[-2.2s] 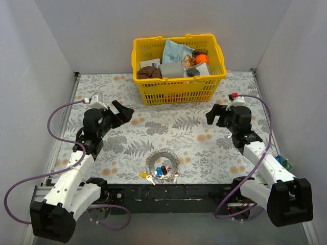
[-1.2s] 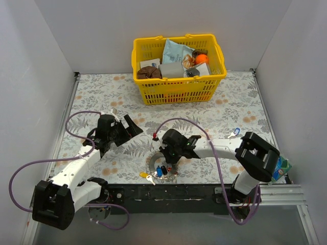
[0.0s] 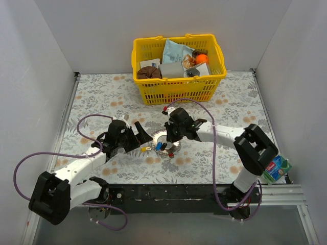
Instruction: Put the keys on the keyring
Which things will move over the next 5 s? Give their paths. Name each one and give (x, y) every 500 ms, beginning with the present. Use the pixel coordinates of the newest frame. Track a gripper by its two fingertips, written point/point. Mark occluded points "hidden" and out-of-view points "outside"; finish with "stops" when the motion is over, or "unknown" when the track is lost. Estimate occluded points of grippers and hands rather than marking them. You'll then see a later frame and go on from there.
robot's left gripper: (139, 145)/(152, 138) (140, 140)/(155, 134) (143, 135)/(158, 130) (144, 138)/(159, 133) (149, 140)/(162, 136) (150, 144)/(161, 141) (141, 145)/(155, 141) (142, 141)/(157, 137) (138, 139)/(154, 136) stops
robot's right gripper: (167, 139)/(167, 139) (183, 137)/(188, 136) (184, 146)/(195, 143) (179, 149)/(187, 148) (176, 146)/(180, 146) (172, 141)/(176, 141) (173, 140)/(180, 139) (174, 143)/(180, 141) (166, 146)/(172, 142) (168, 148)/(174, 145) (169, 149)/(173, 147)

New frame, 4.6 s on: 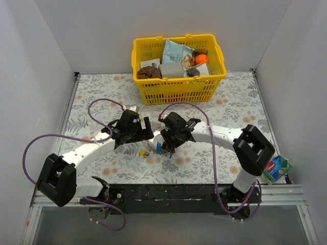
metal keyring disc with tags: (162, 140) (161, 141) (160, 141) (160, 141) (160, 141) (160, 144) (159, 147) (159, 148) (161, 147) (168, 147) (172, 148)
yellow-tagged key: (144, 154) (144, 154) (144, 154) (144, 154) (144, 154) (141, 155) (138, 157) (138, 157) (138, 157) hidden (158, 132)
robot's left gripper: (137, 139)/(153, 135) (138, 139)/(154, 135) (138, 138)/(154, 135) (138, 140)/(154, 136) (138, 140)/(154, 136) (137, 140)/(153, 136) (135, 141)/(152, 137) (140, 150)/(146, 148) (146, 153)/(146, 152) (152, 147)/(153, 146) (157, 137)/(158, 137)
robot's right gripper: (168, 149)/(174, 145) (169, 149)/(173, 147) (167, 149)/(171, 146) (166, 149)/(169, 147) (168, 151)/(170, 149) (166, 155)/(166, 155) (158, 158)/(163, 155) (163, 138)/(163, 138) (163, 143)/(163, 143) (167, 149)/(167, 149) (164, 146)/(164, 146)

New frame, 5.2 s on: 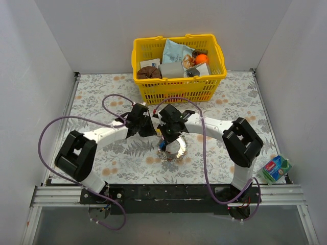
robot's left gripper: (155, 134)/(156, 133) (148, 146)/(159, 144) (156, 156)/(165, 156) (157, 157)/(166, 157) (158, 156)/(166, 156) (158, 154)/(165, 155) (155, 155)/(162, 156) (156, 157)/(161, 158) (156, 159)/(161, 160) stops
robot's right gripper: (166, 144)/(166, 144) (176, 141)/(176, 141) (178, 145)/(178, 145) (189, 140)/(189, 140) (187, 141)/(187, 141) (181, 150)/(181, 150) (185, 149)/(185, 149) (185, 144)/(185, 144) (183, 145)/(183, 145) stops

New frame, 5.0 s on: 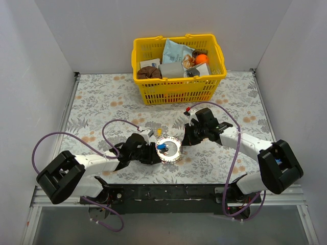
metal keyring disc with tags: (169, 149) (169, 149) (169, 149) (172, 143) (169, 148) (174, 148) (171, 153) (173, 152) (175, 152) stops
yellow-tagged key: (159, 132) (159, 132) (159, 132) (160, 132) hidden hidden (165, 150) hidden (161, 149) hidden hidden
robot's left gripper: (157, 159)/(161, 160) (158, 159)/(160, 160) (159, 159)/(160, 159) (163, 145)/(164, 146) (165, 138)/(166, 138) (171, 139)/(172, 140) (172, 141)/(172, 142) stops
robot's right gripper: (182, 144)/(182, 144) (182, 144)/(182, 144) (181, 143)/(181, 143) (177, 141)/(183, 138) (177, 139)/(184, 131) (177, 140)/(181, 128) (177, 140)/(178, 133) (175, 141)/(176, 135) (175, 141)/(175, 138) (174, 140)/(174, 140) (175, 141)/(175, 141)

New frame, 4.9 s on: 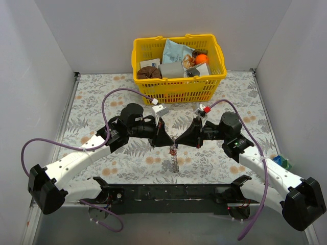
metal keyring disc with tags: (174, 155) (175, 153) (176, 151) (176, 151) (178, 151) (177, 153) (181, 151) (181, 150) (181, 151) (178, 150) (176, 150)
robot's left gripper: (173, 143)/(174, 143) (173, 138)/(175, 141) (170, 127)/(175, 136) (173, 128)/(175, 134) (173, 129)/(175, 134) (176, 135)/(177, 140) (175, 138)/(176, 143) (176, 138)/(176, 143) (173, 134)/(174, 140) (174, 126)/(175, 131) (173, 127)/(175, 133)
robot's right gripper: (175, 141)/(175, 141) (175, 140)/(175, 140) (177, 138)/(177, 138) (181, 138)/(181, 138) (181, 139)/(181, 139) (181, 139)/(181, 139) (181, 138)/(181, 138) (181, 137)/(181, 137) (181, 137)/(181, 137) (181, 136)/(181, 136) (179, 139)/(179, 139)

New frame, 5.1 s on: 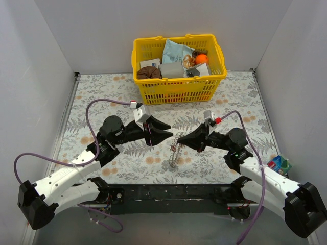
metal keyring disc with tags: (176, 150) (168, 154) (160, 162) (162, 165) (165, 164) (166, 163) (168, 163) (169, 163) (169, 163) stops
yellow-tagged key: hidden (159, 150) (152, 154) (154, 157) (159, 157) (161, 158) stops
robot's left gripper: (171, 127)/(173, 133) (163, 124)/(168, 133) (160, 128)/(166, 135) (161, 141)/(165, 148) (160, 145)/(163, 150) (163, 150)/(165, 156) (164, 152)/(166, 158) (165, 151)/(166, 155) (167, 153)/(168, 155) stops
robot's right gripper: (178, 139)/(178, 139) (168, 141)/(168, 141) (167, 153)/(167, 153) stops

